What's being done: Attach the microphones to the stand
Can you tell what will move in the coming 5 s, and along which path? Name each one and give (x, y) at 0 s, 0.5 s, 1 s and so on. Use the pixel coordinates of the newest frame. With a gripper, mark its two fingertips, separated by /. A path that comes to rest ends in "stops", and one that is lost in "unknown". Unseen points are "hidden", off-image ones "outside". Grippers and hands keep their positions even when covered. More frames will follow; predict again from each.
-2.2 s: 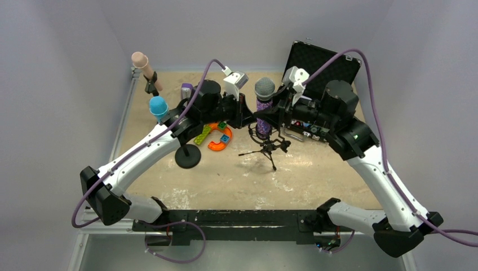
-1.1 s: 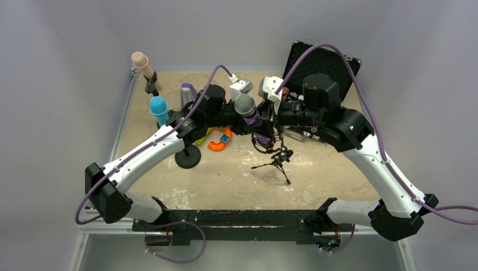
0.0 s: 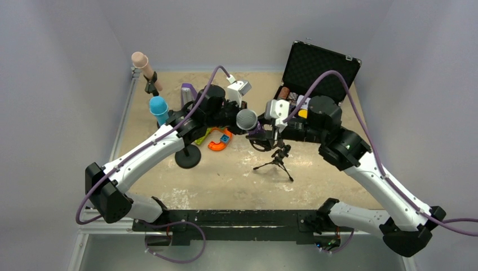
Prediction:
purple glitter microphone: (252, 125) (268, 128) (272, 120) (282, 105) (264, 114) (261, 124) (266, 126) (258, 128) (257, 118) (236, 100) (228, 93)
black tripod microphone stand: (275, 154) (277, 153) (277, 151) (284, 148) (280, 153) (277, 155) (277, 154) (275, 154) (273, 149) (261, 134) (250, 120)
robot's left gripper: (257, 127)/(257, 127) (256, 127)/(256, 127) (261, 126)/(262, 127) (266, 122)/(266, 122) (263, 128)/(264, 129) (261, 127)/(262, 127) (263, 125)/(265, 126) (257, 114)/(263, 116) (240, 107)/(250, 110) (225, 97)/(238, 102) (225, 99)/(238, 104)
robot's right gripper: (247, 136)/(249, 123) (253, 131)/(255, 119) (262, 125)/(264, 113) (273, 114)/(275, 103) (255, 128)/(258, 116) (261, 135)/(264, 125) (264, 140)/(268, 116) (272, 140)/(277, 116) (283, 142)/(290, 117) (286, 141)/(294, 117) (283, 146)/(289, 122)

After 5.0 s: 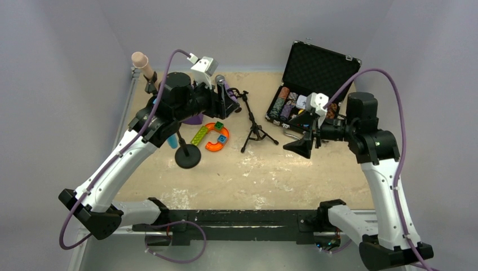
robot's left gripper: (225, 99)/(238, 104) (211, 111)/(225, 120) (197, 139)/(213, 153) (200, 151)/(214, 166) (199, 151)/(213, 166) (199, 152)/(213, 167) (196, 151)/(210, 167) stops
robot's right gripper: (284, 145)/(289, 122) (276, 141)/(281, 123) (271, 122)/(278, 106) (265, 115)/(271, 100) (261, 113)/(268, 98) (258, 108)/(265, 94) (251, 99)/(259, 89) (245, 106)/(254, 103) (246, 115)/(256, 112) (248, 119)/(257, 115) (250, 125)/(260, 122)

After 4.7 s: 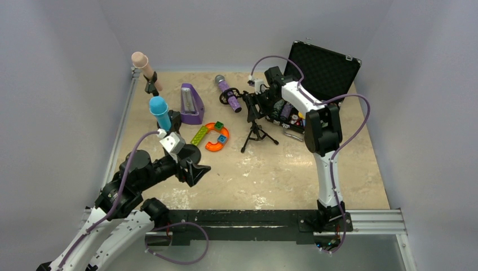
purple glitter microphone: (228, 93) (228, 93) (228, 94) (229, 97) (229, 100) (229, 100) (229, 100) (229, 100) (230, 111) (230, 113) hidden
black tripod microphone stand: (249, 120) (249, 120) (250, 120) (252, 124) (253, 126) (253, 126) (253, 126) (253, 126) (259, 125) (264, 122) (266, 117)
robot's left gripper: (196, 151)/(210, 166) (195, 151)/(210, 166) (195, 151)/(210, 166) (195, 151)/(209, 167) (195, 151)/(209, 167) (195, 151)/(209, 168) (195, 151)/(209, 168) (195, 151)/(209, 168) (201, 152)/(213, 168) (217, 145)/(228, 157) (227, 130)/(241, 137)
robot's right gripper: (248, 122)/(258, 118) (251, 127)/(260, 123) (252, 127)/(258, 125) (263, 132)/(264, 132) (263, 125)/(266, 123) (253, 118)/(260, 115) (254, 127)/(259, 124) (254, 129)/(258, 127) (257, 129)/(259, 129) (264, 124)/(265, 123) (267, 115)/(268, 114)

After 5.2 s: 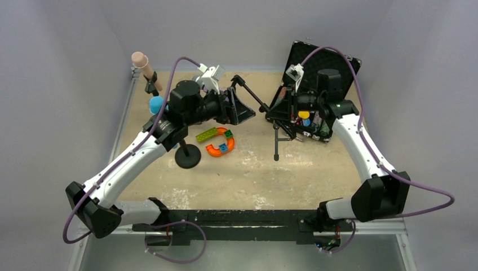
purple glitter microphone: hidden (224, 94) (231, 81) (237, 73) (242, 88) (244, 90) (244, 91) (244, 91) (245, 92) (247, 97) (247, 97)
black tripod microphone stand: (266, 115) (271, 117) (272, 118) (259, 123) (258, 130) stops
robot's left gripper: (240, 110)/(254, 113) (250, 102)/(262, 100) (263, 90)/(264, 90) (264, 99)/(265, 100) (267, 118)/(268, 118) (264, 121)/(267, 125) (263, 121)/(267, 127) (262, 121)/(267, 129) (263, 121)/(267, 129) (261, 128)/(265, 137) (244, 136)/(250, 147)
robot's right gripper: (266, 114)/(267, 113) (268, 117)/(269, 115) (269, 118)/(269, 116) (270, 131)/(275, 115) (274, 132)/(280, 117) (274, 131)/(280, 117) (275, 131)/(281, 117) (274, 132)/(280, 118) (272, 134)/(278, 123) (272, 136)/(277, 125) (278, 134)/(285, 120)

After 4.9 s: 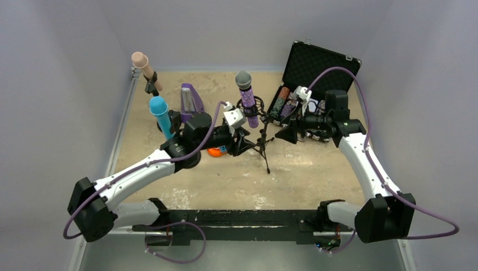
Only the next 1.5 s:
robot's left gripper: (250, 134)/(255, 144) (219, 143)/(230, 164) (207, 158)/(219, 177) (206, 162)/(219, 181)
robot's right gripper: (275, 135)/(281, 122) (291, 130)/(307, 112) (302, 130)/(323, 120) (308, 128)/(330, 121)

